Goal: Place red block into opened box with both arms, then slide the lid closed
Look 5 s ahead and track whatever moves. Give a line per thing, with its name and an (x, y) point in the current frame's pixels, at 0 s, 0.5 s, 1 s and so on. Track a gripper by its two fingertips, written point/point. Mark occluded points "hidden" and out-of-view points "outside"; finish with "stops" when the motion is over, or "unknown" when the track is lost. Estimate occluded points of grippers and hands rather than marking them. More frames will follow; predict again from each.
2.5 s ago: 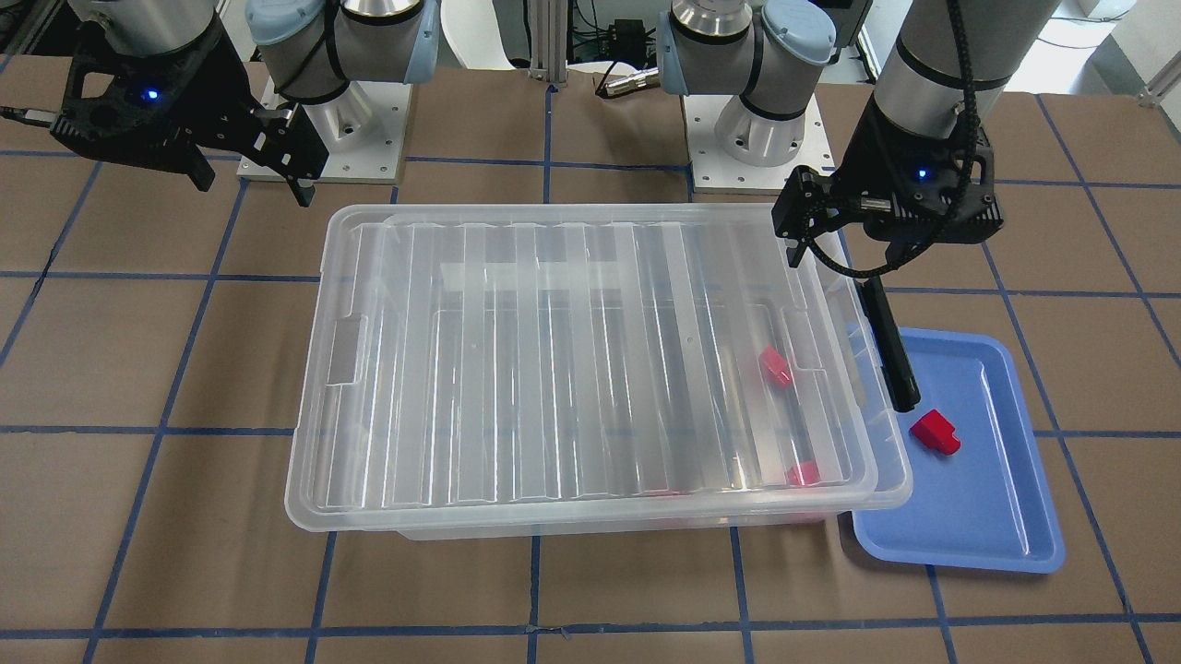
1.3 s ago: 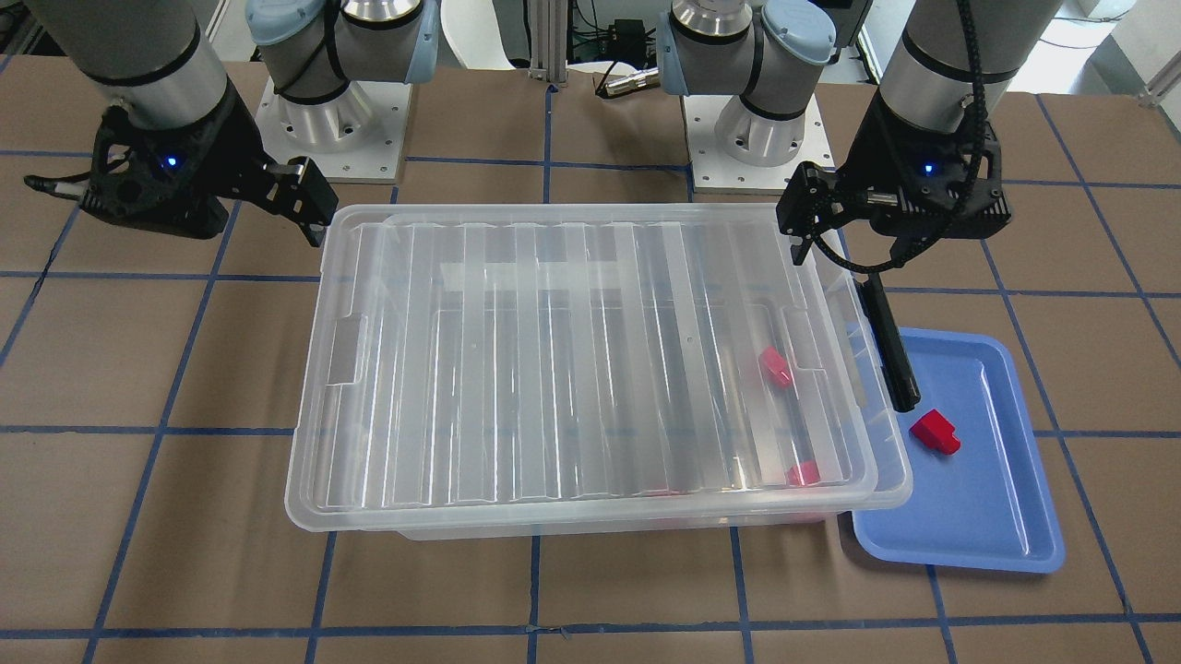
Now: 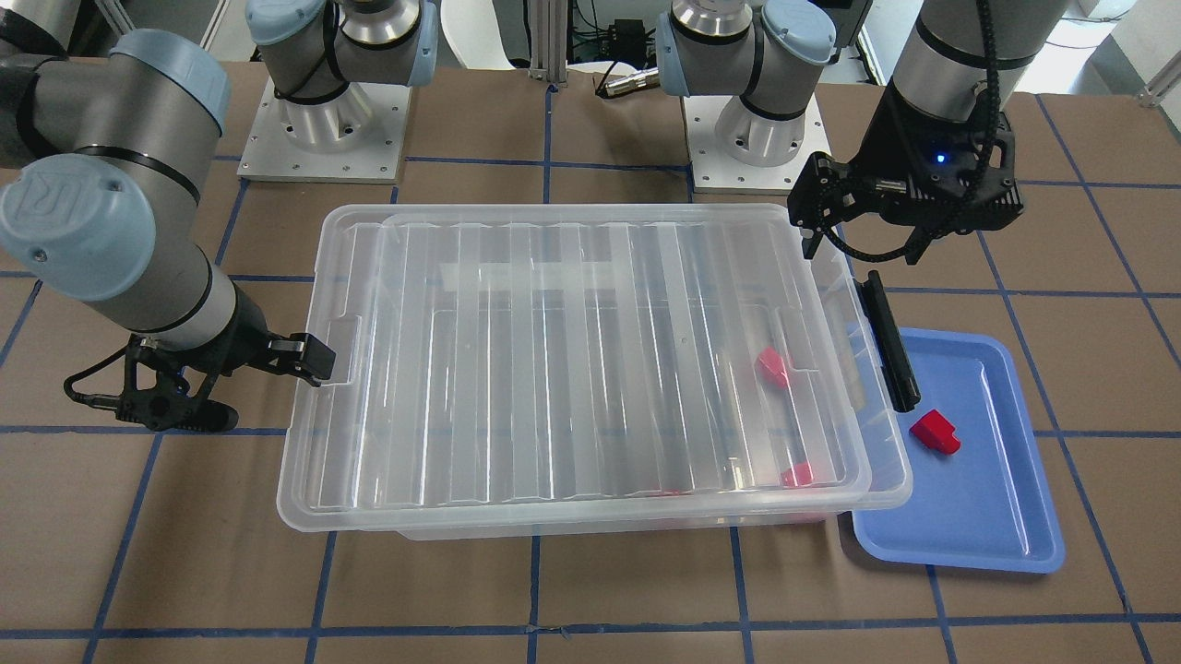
clear plastic lid: (574, 360) (561, 360) (540, 360) (504, 361) (473, 361) (453, 361) (434, 360) (419, 360) stops
red block: (936, 432) (936, 432) (936, 432) (936, 432) (936, 432) (936, 432) (936, 432) (956, 424) (990, 404) (979, 342) (930, 321)
robot's left gripper: (902, 260)/(809, 254) (947, 266)/(855, 260) (1028, 299)/(950, 306) (1049, 377)/(983, 383) (996, 401)/(937, 405) (969, 414)/(915, 421) (963, 431)/(920, 443) (957, 440)/(939, 446) (1007, 417)/(987, 423) (1030, 348)/(1006, 353) (914, 327)/(883, 325)
robot's right gripper: (317, 377)/(235, 366) (309, 378)/(229, 367) (292, 378)/(211, 369) (255, 379)/(173, 371) (215, 380)/(132, 372) (194, 380)/(110, 373) (178, 378)/(93, 372) (160, 375)/(74, 369) (151, 372)/(65, 365) (147, 354)/(58, 347) (139, 291)/(45, 283)

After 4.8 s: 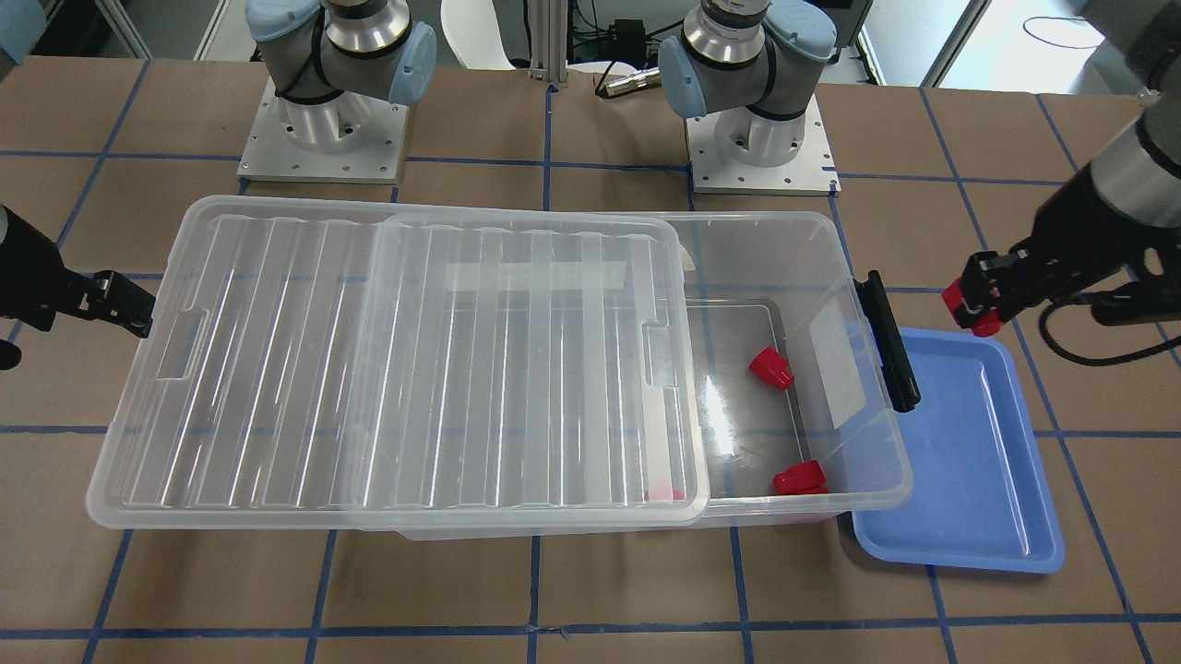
red block: (972, 306) (874, 341) (802, 371) (786, 389) (771, 407) stops
robot's left gripper: (984, 320)/(956, 322) (853, 346)/(823, 341) (807, 377)/(780, 372) (782, 386)/(757, 382) (807, 388)/(747, 380) (838, 372)/(766, 363) (882, 296)/(797, 289) (885, 247)/(797, 245) (864, 258)/(776, 254) stops
robot's right gripper: (143, 327)/(52, 319) (133, 238)/(35, 228) (123, 211)/(21, 199) (124, 202)/(22, 189) (127, 202)/(26, 189) (131, 203)/(30, 192) (129, 204)/(27, 193) (124, 226)/(27, 221) (101, 284)/(6, 283) (103, 332)/(14, 332) (121, 343)/(37, 343)

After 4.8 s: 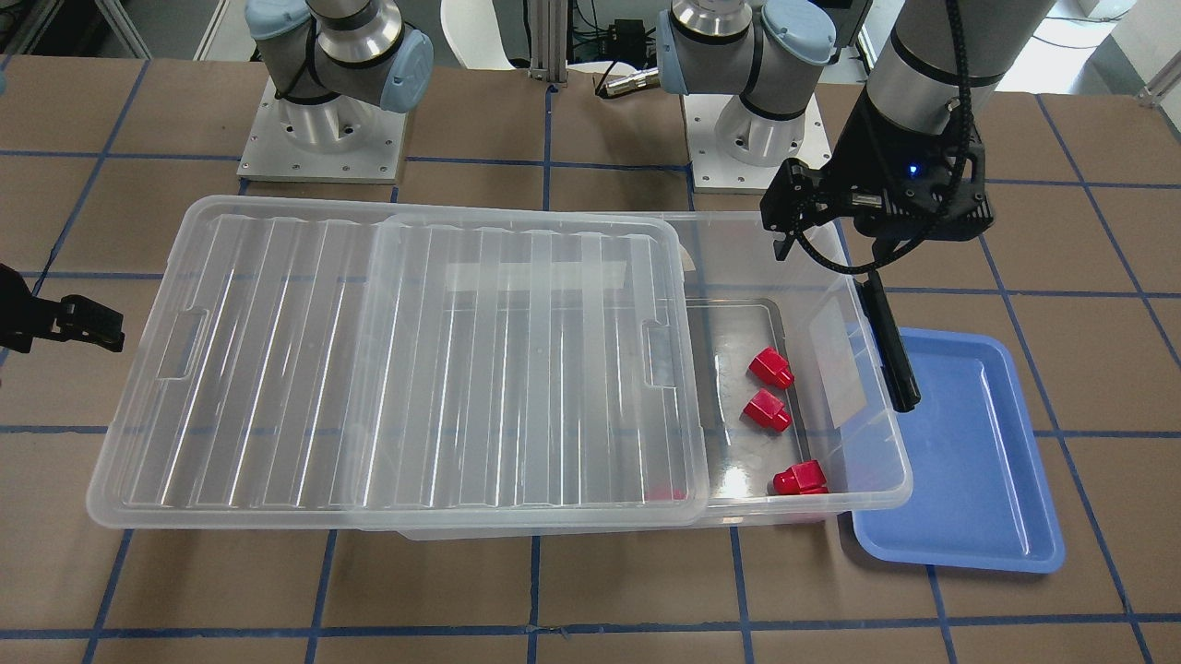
clear plastic lid: (410, 360) (414, 361) (418, 362) (424, 363) (443, 365) (461, 365) (480, 365) (499, 366) (516, 369) (529, 371) (539, 372)
robot's right gripper: (114, 341)/(27, 341) (131, 343)/(49, 342) (142, 346)/(62, 345) (156, 350)/(77, 347) (172, 352)/(93, 349) (195, 354)/(116, 354) (210, 355)/(131, 356) (232, 351)/(153, 355) (254, 343)/(177, 349) (262, 335)/(184, 342) (278, 329)/(201, 338)

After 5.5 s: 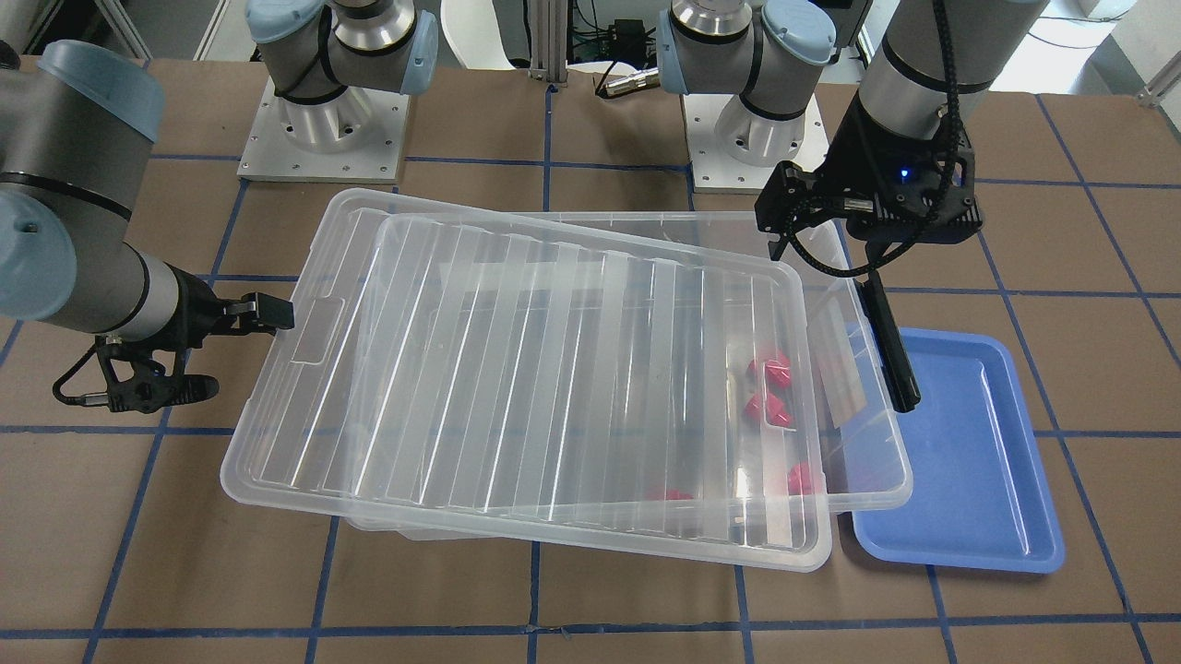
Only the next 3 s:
robot's right gripper: (279, 328)/(202, 337) (286, 326)/(208, 336) (291, 323)/(213, 334) (265, 294)/(178, 302) (255, 210)/(164, 198) (304, 164)/(215, 144) (312, 164)/(225, 143)

